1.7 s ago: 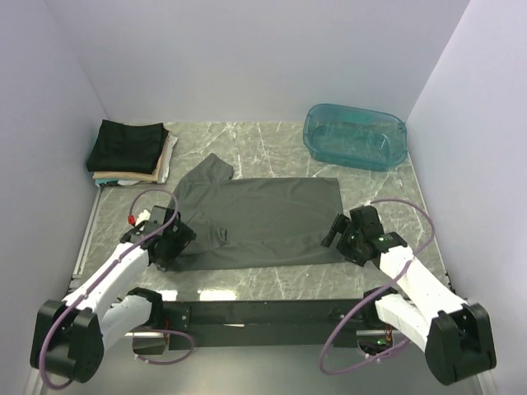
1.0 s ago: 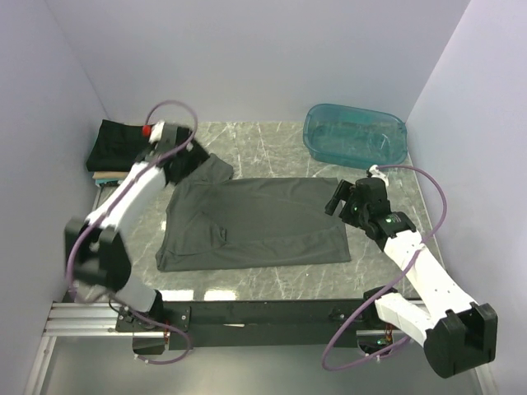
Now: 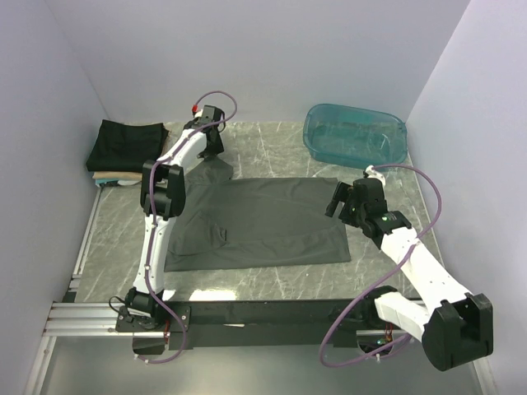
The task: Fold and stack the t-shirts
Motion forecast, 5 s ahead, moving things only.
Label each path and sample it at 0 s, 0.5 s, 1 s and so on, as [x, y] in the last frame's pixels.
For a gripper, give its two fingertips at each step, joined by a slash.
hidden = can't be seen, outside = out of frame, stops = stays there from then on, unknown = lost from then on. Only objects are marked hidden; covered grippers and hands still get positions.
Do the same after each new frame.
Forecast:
robot's left gripper: [205, 157]/[217, 154] [207, 158]/[207, 158] [204, 162]/[204, 162] [202, 164]/[202, 164] [201, 164]/[201, 164] [199, 161]/[199, 161] [200, 163]/[200, 163] [200, 159]/[200, 159] [197, 165]/[197, 165] [193, 179]/[193, 179] [187, 192]/[187, 192]
robot's right gripper: [328, 208]/[353, 218] [329, 206]/[353, 216] [320, 173]/[344, 183] [313, 174]/[334, 182] [319, 179]/[338, 186] [326, 181]/[331, 182] [324, 180]/[330, 182] [324, 184]/[324, 184] [327, 186]/[327, 186] stops

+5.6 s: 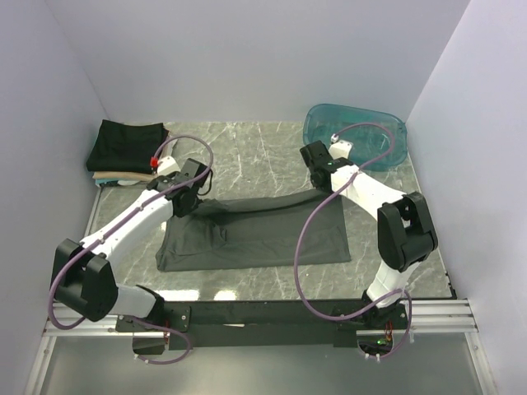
robot's left gripper: [185, 207]/[185, 207] [181, 222]/[181, 222] [183, 240]/[183, 240] [179, 256]/[190, 250] [184, 250]/[211, 237] [168, 234]/[185, 219] [171, 225]/[178, 218] [172, 217]/[172, 217] [169, 207]/[170, 206] [162, 211]/[183, 193] [202, 236]/[226, 223]
robot's right gripper: [330, 187]/[330, 187] [328, 187]/[328, 187] [331, 194]/[331, 194] [330, 217]/[343, 221] [312, 209]/[331, 214] [307, 215]/[326, 219] [309, 218]/[329, 221] [311, 219]/[330, 222] [314, 221]/[333, 225] [313, 212]/[333, 216] [307, 210]/[327, 215]

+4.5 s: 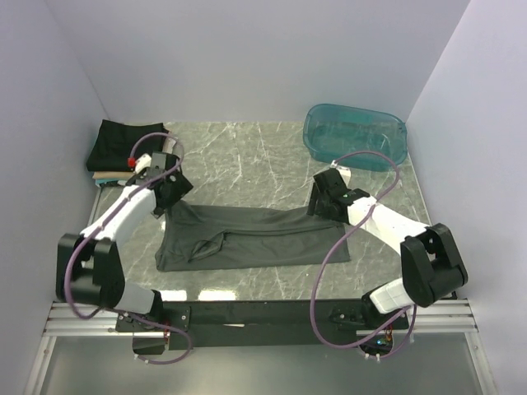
dark grey t-shirt: [251, 237] [251, 237] [251, 237] [251, 237] [254, 230] [263, 213] [269, 211] stops
robot's left gripper: [164, 210]/[185, 192] [204, 238]/[229, 226] [209, 251]/[234, 241] [199, 235]/[223, 222] [199, 218]/[220, 203] [241, 162]/[260, 150] [262, 155]/[278, 141] [268, 153]/[287, 143] [243, 163]/[267, 155] [224, 260]/[248, 252] [230, 281]/[247, 275]
robot's right gripper: [313, 211]/[332, 215] [307, 211]/[327, 215] [307, 213]/[327, 217] [304, 211]/[324, 214] [303, 218]/[324, 222] [275, 268]/[296, 265] [260, 290]/[281, 283] [255, 263]/[278, 257] [287, 253]/[313, 253] [300, 276]/[316, 277] [298, 281]/[304, 281]

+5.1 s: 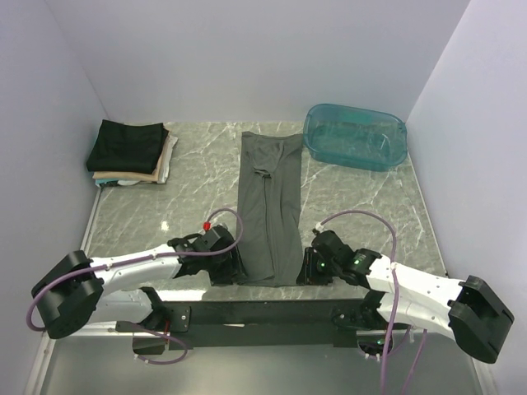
dark grey t-shirt: [270, 211] [270, 213] [269, 218] [270, 207] [270, 196] [270, 189] stops
robot's left gripper: [232, 282]/[247, 277] [243, 281]/[243, 281] [235, 289]/[235, 289] [242, 270]/[242, 270] [244, 220]/[244, 220] [242, 194]/[242, 194] [245, 186]/[245, 186] [235, 189]/[252, 185] [224, 190]/[248, 183] [221, 225]/[242, 218] [235, 225]/[247, 221]
robot's right gripper: [297, 282]/[303, 282] [298, 285]/[299, 285] [299, 294]/[299, 294] [296, 271]/[296, 271] [296, 221]/[296, 221] [297, 200]/[297, 200] [298, 195]/[298, 195] [296, 190]/[301, 192] [285, 189]/[307, 193] [290, 224]/[310, 228] [294, 232]/[303, 234]

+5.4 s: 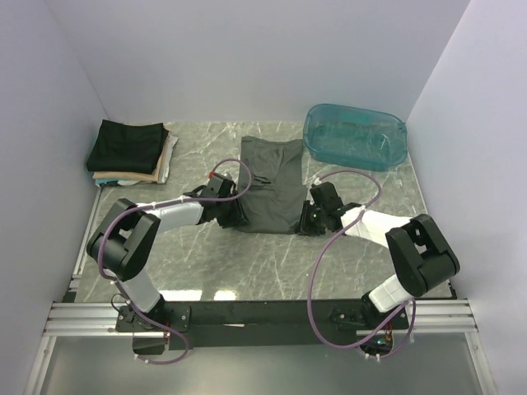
dark grey t-shirt: [270, 186] [270, 186] [270, 187] [268, 205] [267, 208] [263, 206] [263, 205] [263, 204] [264, 203] [267, 201] [269, 200]
robot's left gripper: [240, 225]/[248, 222] [233, 230]/[243, 226] [240, 229]/[240, 229] [235, 249]/[235, 249] [229, 249]/[229, 249] [218, 216]/[218, 216] [216, 195]/[216, 195] [222, 185]/[222, 185] [235, 171]/[235, 171] [236, 168]/[238, 167] [225, 176]/[247, 166]
robot's right gripper: [296, 232]/[299, 232] [297, 233]/[298, 233] [299, 234]/[299, 234] [303, 241]/[303, 241] [302, 240]/[302, 240] [290, 221]/[290, 221] [291, 205]/[291, 205] [295, 204]/[295, 204] [302, 197]/[302, 197] [302, 189]/[302, 189] [304, 178]/[319, 187]

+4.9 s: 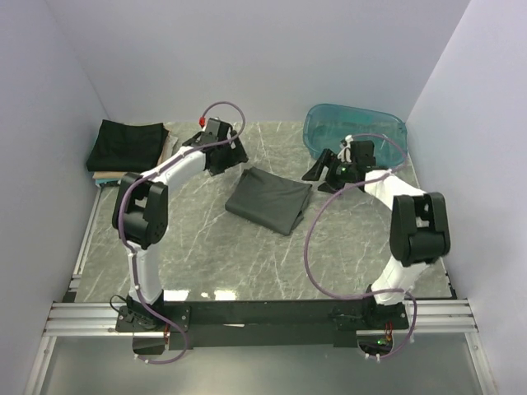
dark grey t-shirt: [269, 200] [269, 200] [268, 203] [268, 207] [268, 207] [268, 207] [266, 205] [249, 198] [202, 184] [172, 166] [165, 159]
robot's left gripper: [225, 171]/[246, 161] [237, 205]/[258, 196] [238, 219]/[258, 209] [227, 217]/[251, 206] [219, 202]/[243, 193] [226, 204]/[247, 198] [246, 198]/[247, 198] [225, 190]/[225, 190] [182, 167]/[182, 167] [158, 144]/[158, 144] [153, 133]/[153, 133]
robot's right gripper: [303, 178]/[317, 188] [286, 192]/[303, 199] [284, 187]/[301, 195] [292, 174]/[313, 178] [328, 183]/[355, 191] [342, 192]/[369, 202] [344, 196]/[371, 206] [344, 196]/[371, 207] [343, 198]/[370, 208] [341, 201]/[367, 211] [339, 203]/[366, 213]

